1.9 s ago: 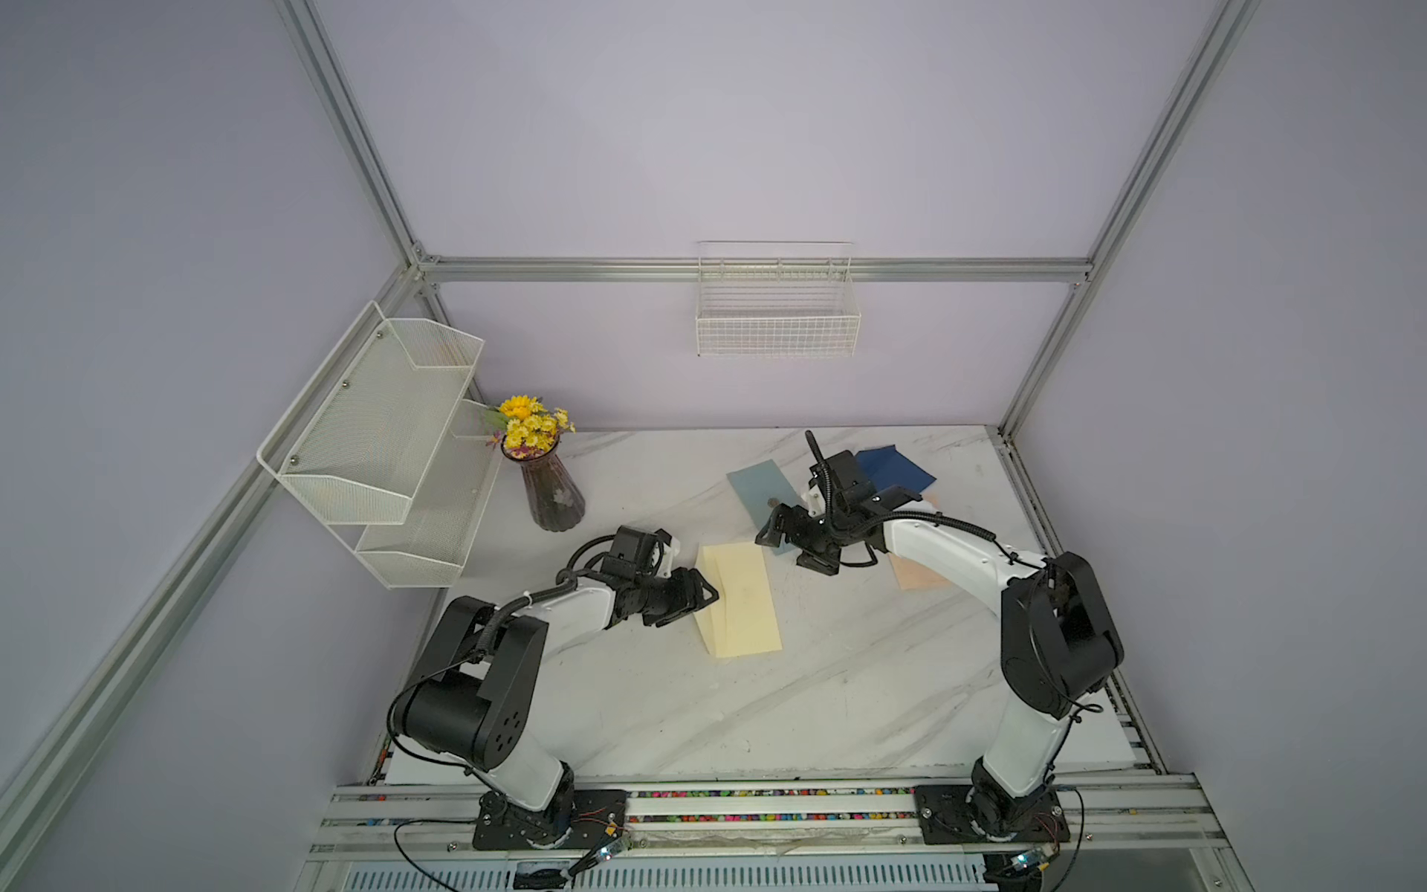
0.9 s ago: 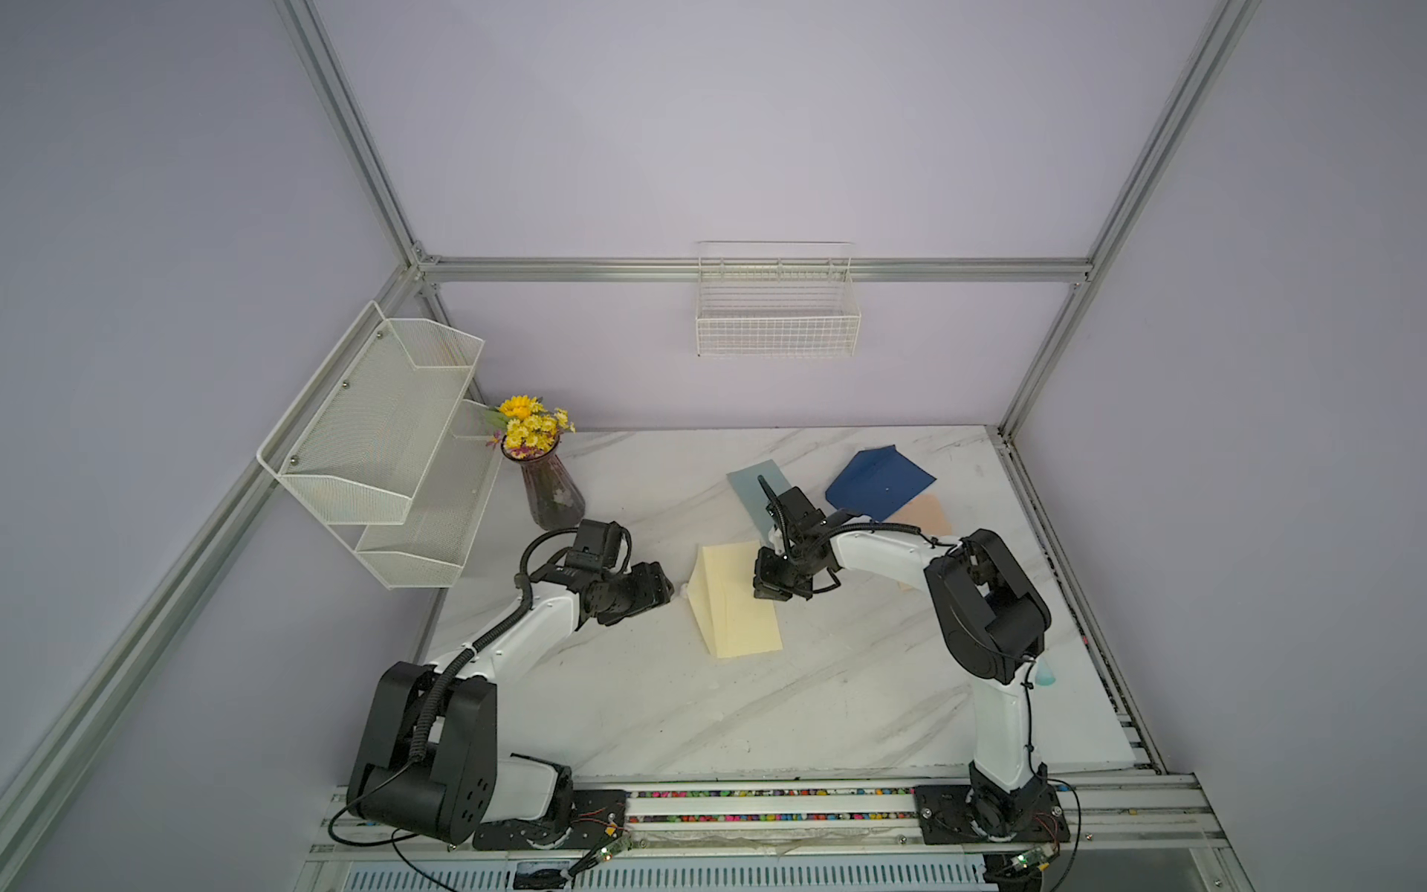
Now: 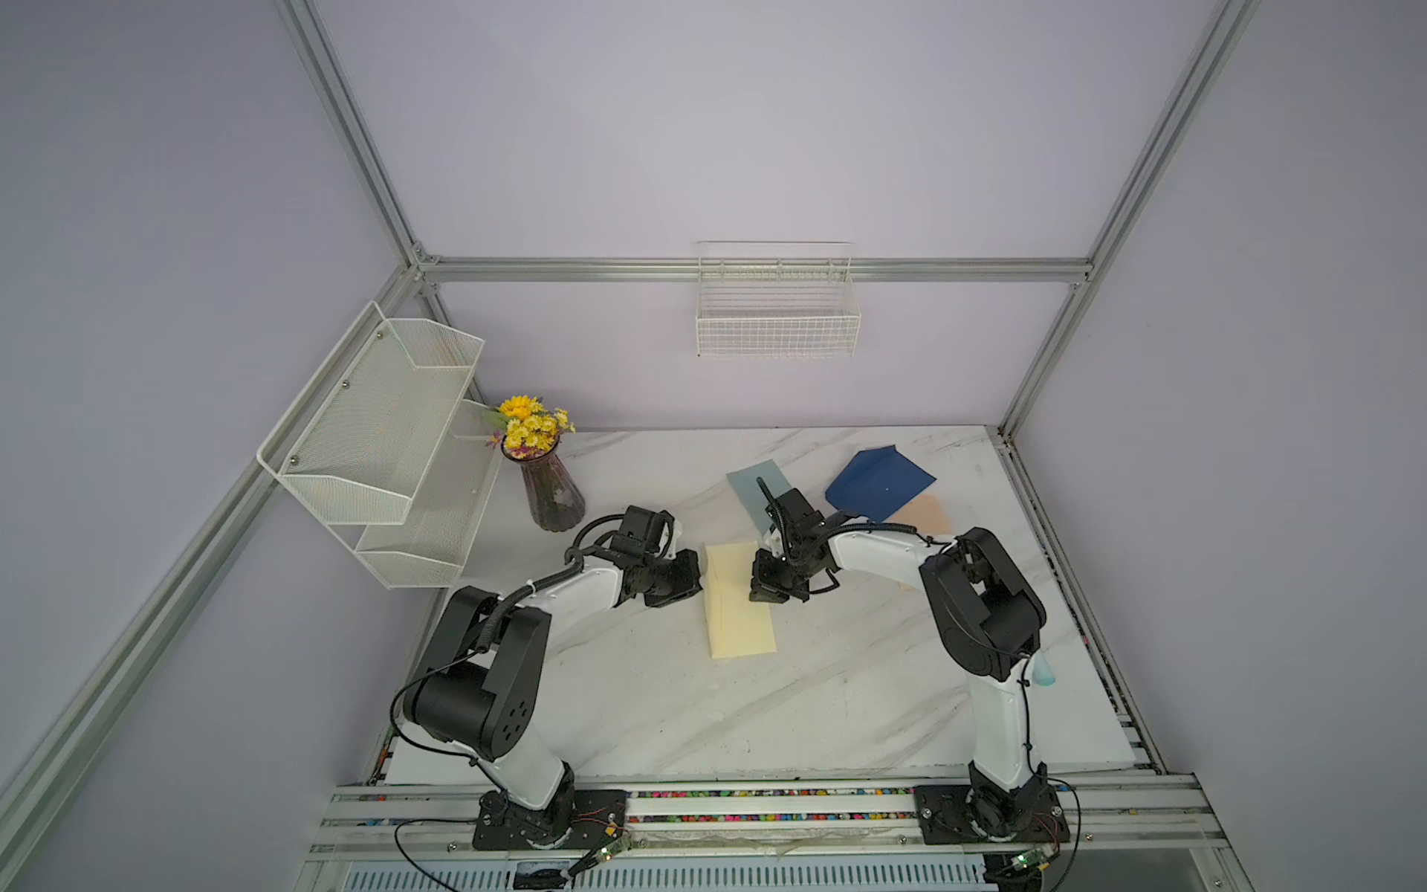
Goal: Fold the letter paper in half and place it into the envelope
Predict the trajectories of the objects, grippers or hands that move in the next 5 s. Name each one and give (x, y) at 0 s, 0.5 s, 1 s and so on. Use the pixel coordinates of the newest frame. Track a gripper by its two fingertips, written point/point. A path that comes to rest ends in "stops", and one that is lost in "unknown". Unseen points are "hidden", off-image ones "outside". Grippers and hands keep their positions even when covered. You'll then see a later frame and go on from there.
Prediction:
robot's left gripper: (703, 585)/(704, 585) (727, 595)/(728, 595) (739, 594)/(739, 594) (740, 594)/(741, 594) (740, 594)/(741, 594) (741, 594)/(742, 594) (750, 603)/(751, 602) (728, 598)/(729, 598) (741, 599)/(742, 599) stops

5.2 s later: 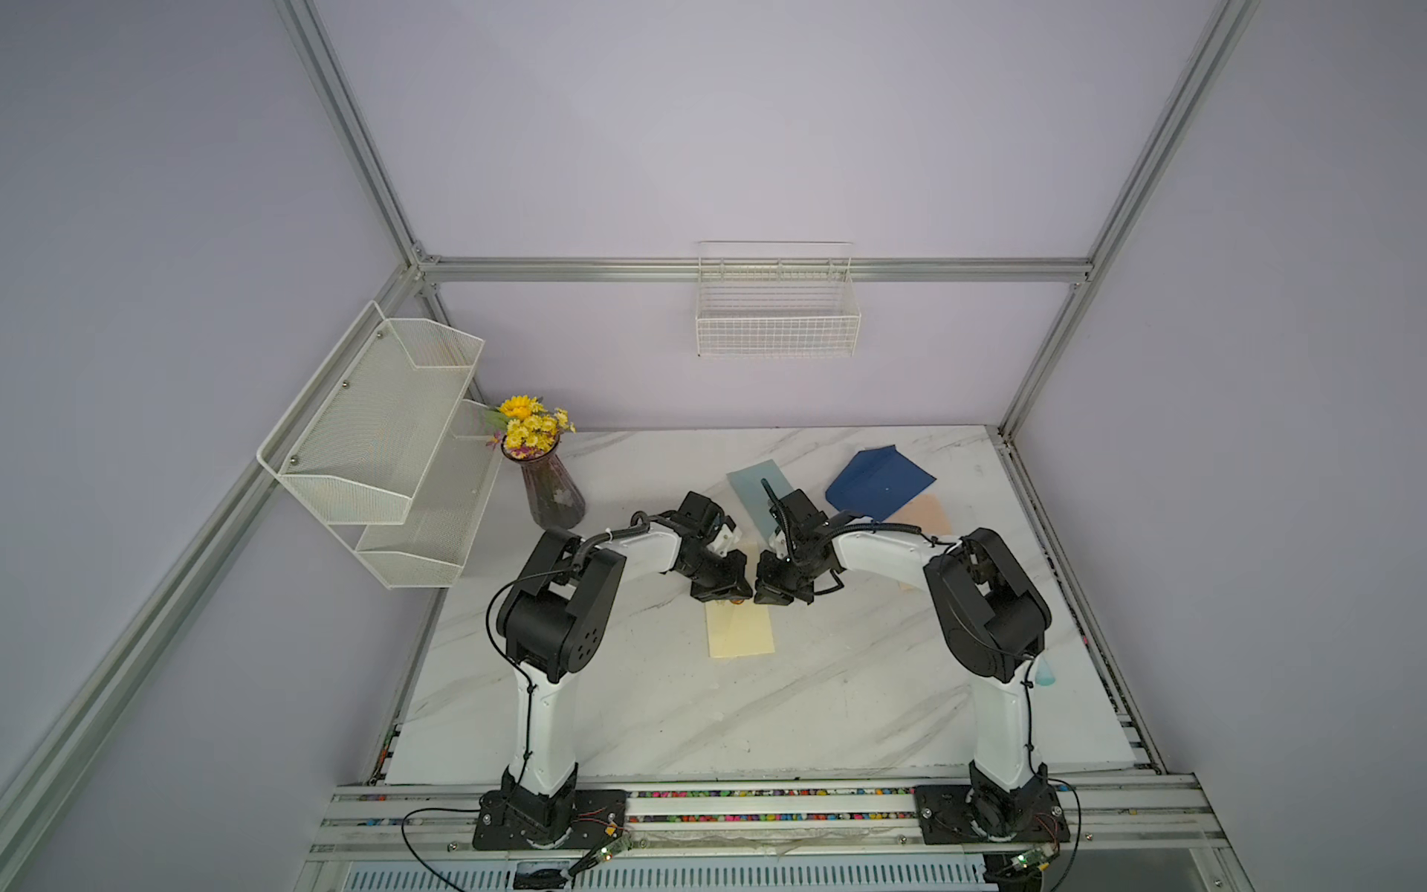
yellow envelope with seal: (740, 600) (738, 600) (738, 600) (738, 600) (738, 600) (738, 601) (738, 602) (717, 595) (684, 580) (661, 567) (667, 569)
robot's left gripper: (750, 597)/(751, 596) (737, 593)/(738, 593) (746, 595)/(747, 594) (737, 601)/(738, 601) (721, 604)/(722, 604) (736, 605)/(737, 605) (742, 605)/(742, 605) (634, 563)/(681, 552) (624, 570)/(674, 559) (620, 568)/(670, 556) (647, 553)/(697, 543)
robot's right gripper: (757, 599)/(759, 600) (757, 599)/(758, 600) (757, 599)/(758, 600) (757, 599)/(758, 600) (756, 599)/(758, 600) (756, 599)/(758, 600) (753, 596)/(754, 597) (737, 589)/(738, 589) (691, 571)/(692, 572) (673, 558)/(678, 561) (722, 508)/(759, 536)

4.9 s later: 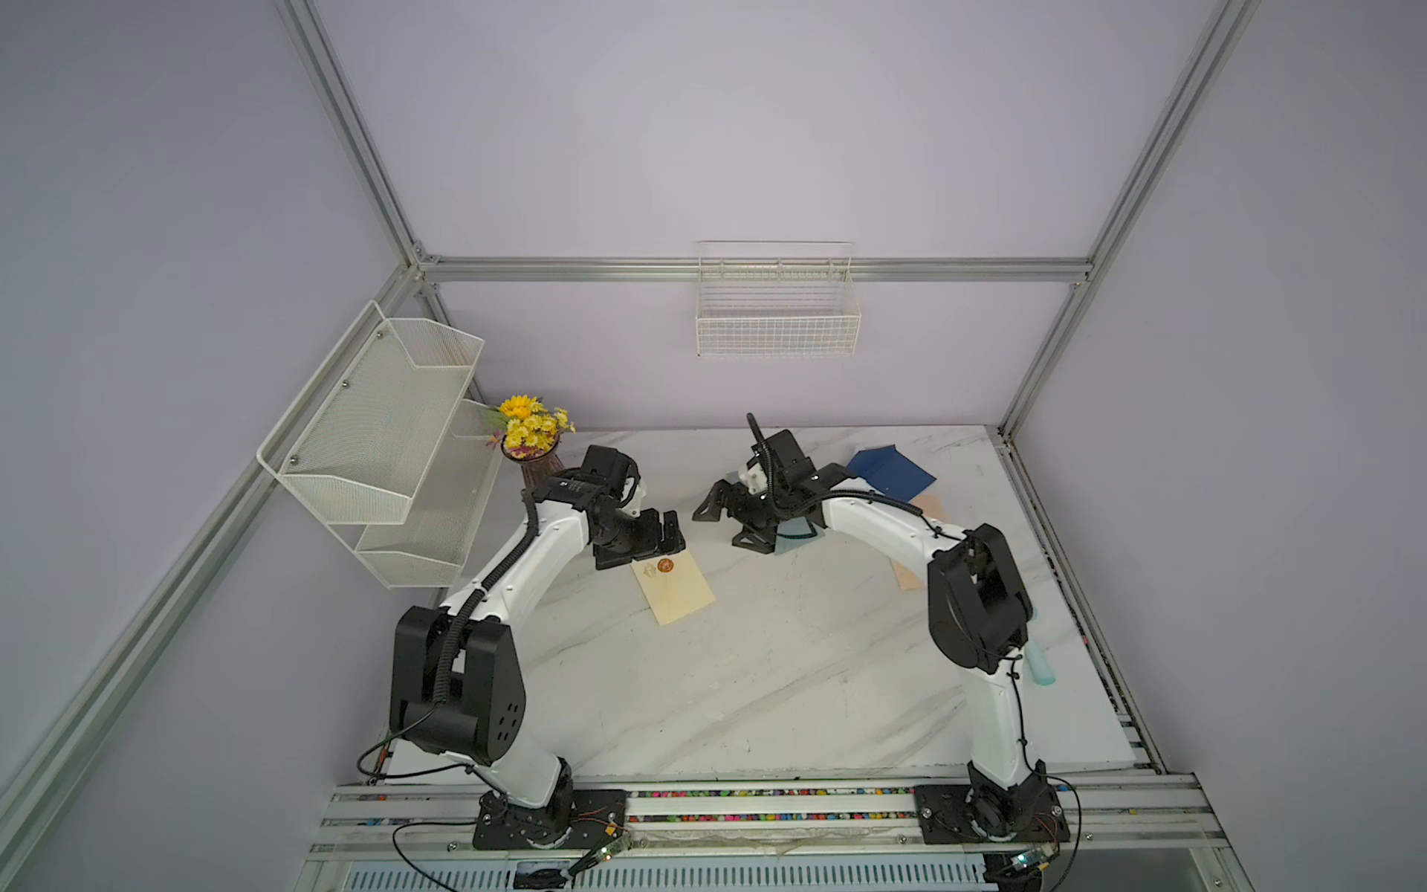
peach and cream letter paper: (921, 542) (921, 542) (921, 542) (923, 540) (914, 556) (880, 567) (855, 569) (833, 570) (811, 571) (826, 590) (839, 605)
robot's left gripper: (634, 558)/(684, 546) (715, 545)/(765, 541) (765, 554)/(813, 553) (768, 566)/(816, 567) (760, 566)/(808, 568) (744, 547)/(794, 549) (709, 548)/(759, 547) (683, 542)/(733, 537) (714, 565)/(758, 563) (758, 551)/(792, 550) (814, 566)/(815, 566)
robot's right gripper: (695, 517)/(732, 542) (825, 497)/(864, 528) (906, 526)/(948, 556) (908, 534)/(950, 563) (895, 553)/(936, 585) (835, 579)/(881, 602) (750, 587)/(797, 604) (732, 588)/(776, 606) (788, 567)/(831, 592) (807, 596)/(854, 620) (818, 617)/(867, 640)

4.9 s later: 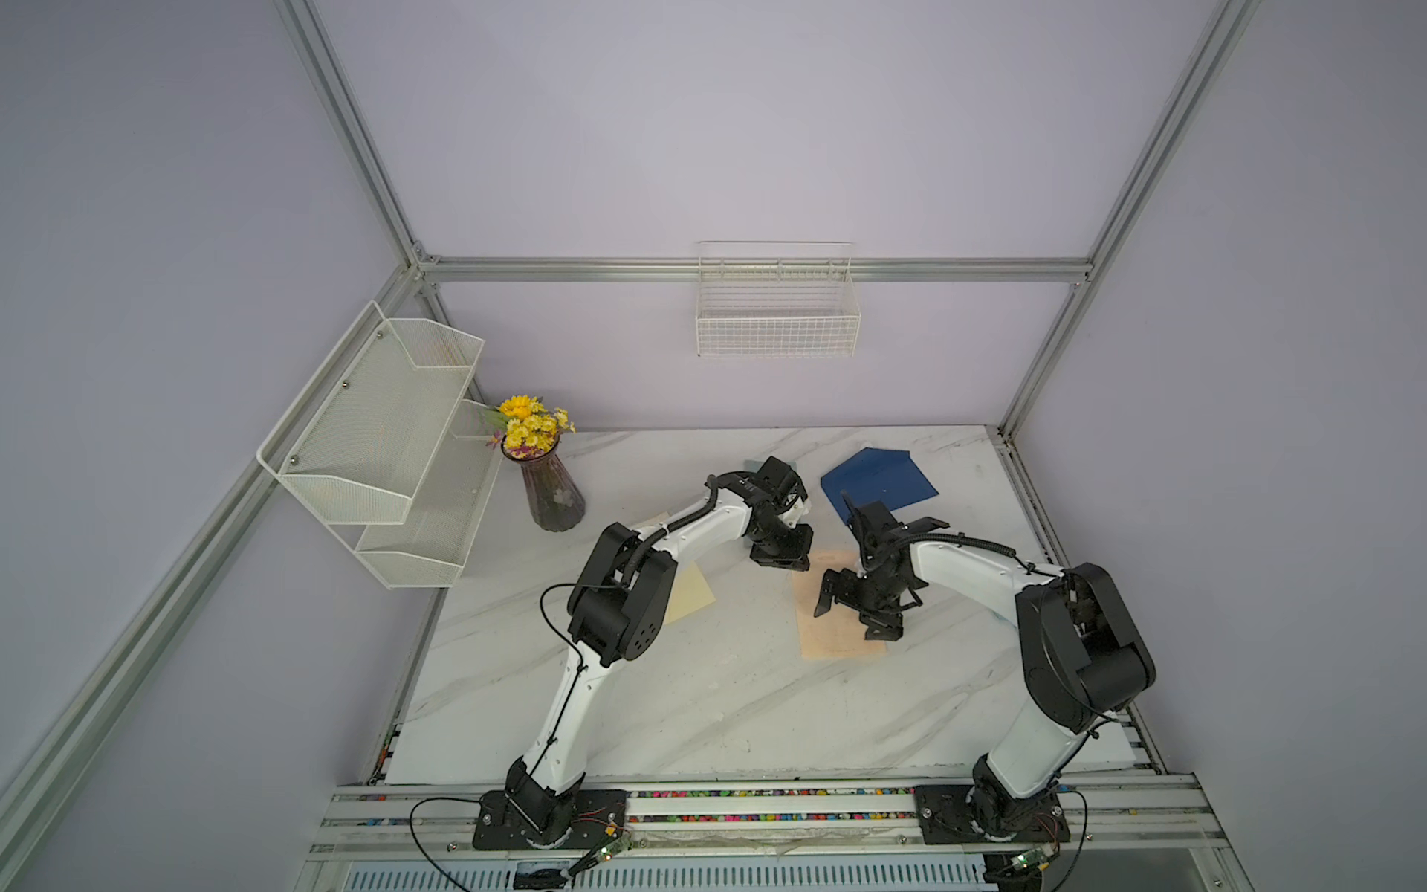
peach and cream letter paper: (838, 604) (840, 606) (832, 611) (803, 613) (789, 612) (781, 609) (771, 603) (764, 597) (760, 592) (779, 600) (786, 604)
robot's left gripper: (806, 566)/(809, 566) (814, 573)/(815, 573) (803, 578)/(804, 578) (768, 611)/(769, 611) (762, 616)/(763, 617) (766, 609)/(767, 610) (765, 615)/(765, 615) (765, 616)/(766, 616) (761, 613)/(762, 613) (747, 601)/(748, 601) (748, 602)/(750, 602)
robot's right gripper: (816, 614)/(865, 636) (819, 618)/(869, 640) (824, 608)/(874, 630) (829, 613)/(880, 635) (815, 610)/(861, 636) (803, 607)/(840, 636) (804, 596)/(827, 617) (801, 593)/(813, 606) (804, 592)/(805, 593) (827, 600)/(829, 601) (830, 602)/(831, 603)

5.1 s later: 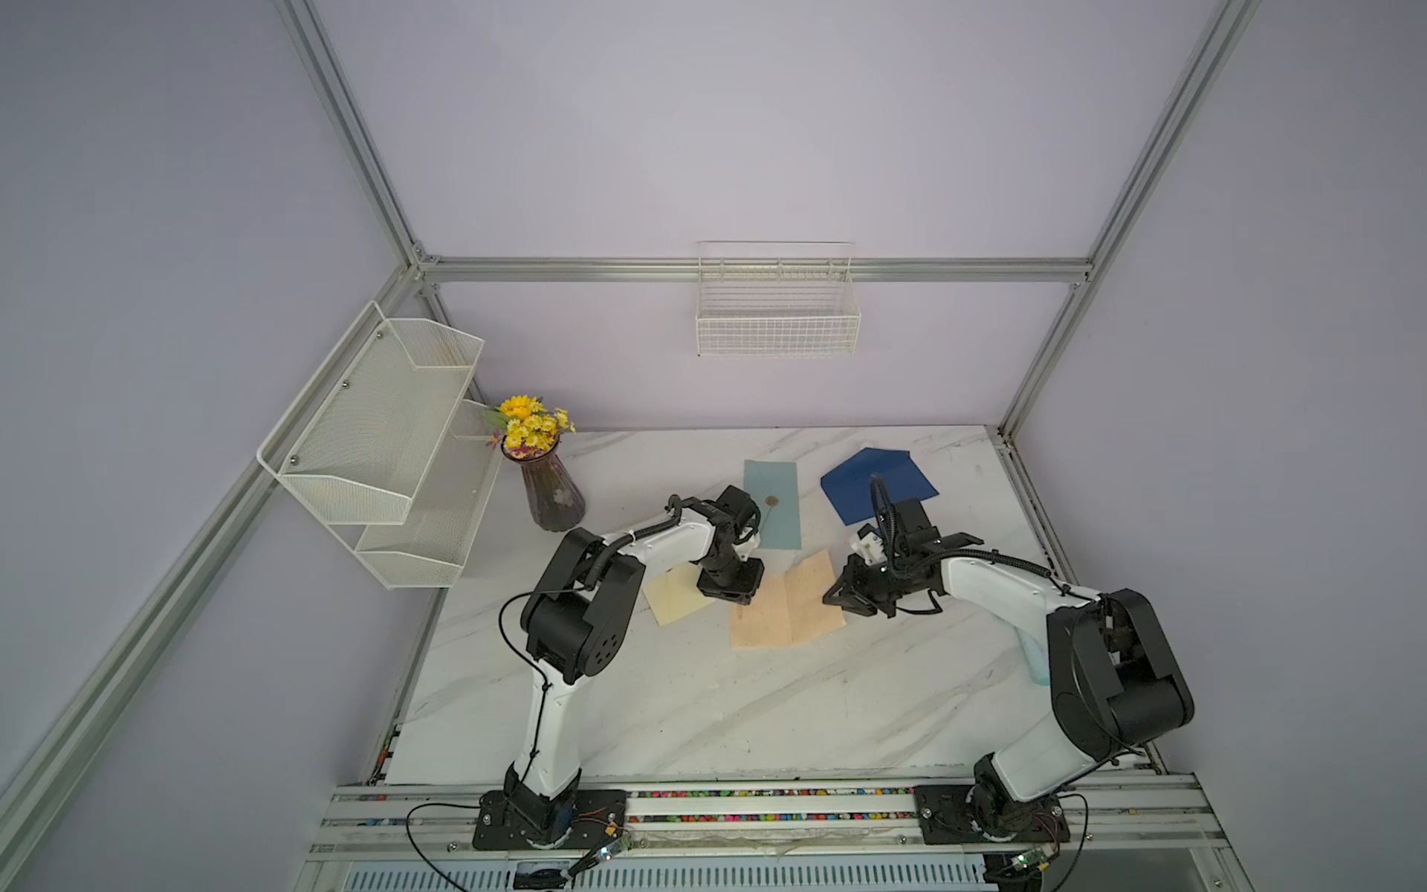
robot's left gripper: (749, 602)/(750, 603) (751, 603)/(752, 603) (750, 603)/(751, 603) (747, 603)/(748, 603) (736, 600)/(737, 600) (716, 569)/(717, 569) (738, 572)/(738, 572) (738, 584)/(739, 584) (743, 591)/(744, 590) (764, 600)/(765, 600) (762, 600)/(763, 600)
robot's right gripper: (824, 599)/(830, 603) (797, 572)/(816, 590) (759, 578)/(788, 601) (750, 596)/(780, 617) (757, 601)/(784, 617) (752, 597)/(785, 617) (753, 597)/(786, 616) (765, 598)/(802, 617) (770, 608)/(809, 626) (764, 600)/(803, 618) (771, 597)/(811, 614)

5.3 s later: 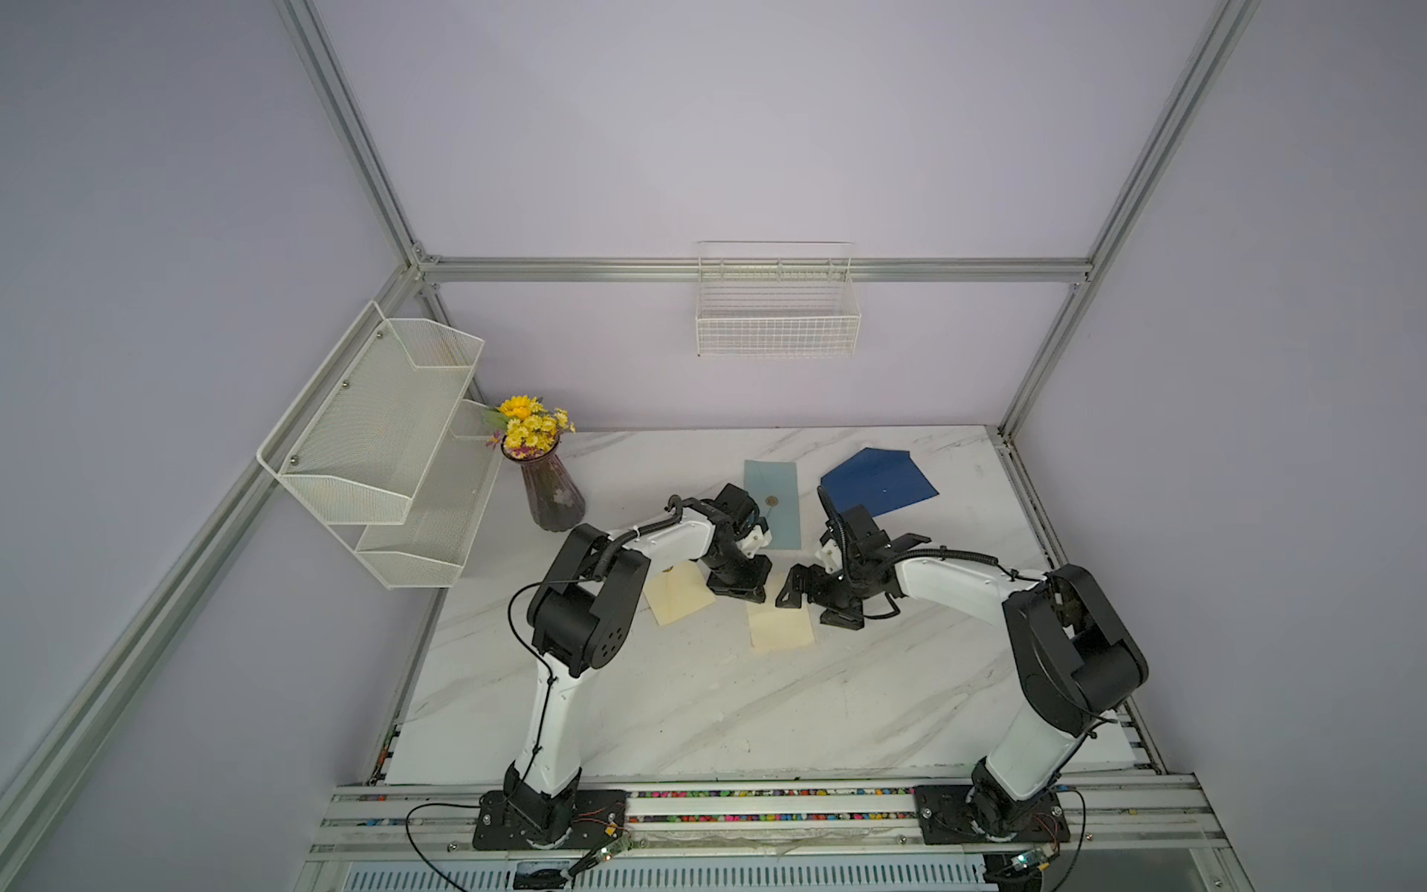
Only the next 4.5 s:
robot's right gripper: (777, 604)/(819, 620) (758, 593)/(796, 610) (755, 590)/(790, 609) (753, 578)/(784, 600) (758, 562)/(783, 587) (762, 569)/(793, 590) (784, 595)/(824, 612) (792, 615)/(835, 634) (774, 608)/(814, 631) (753, 592)/(787, 617)

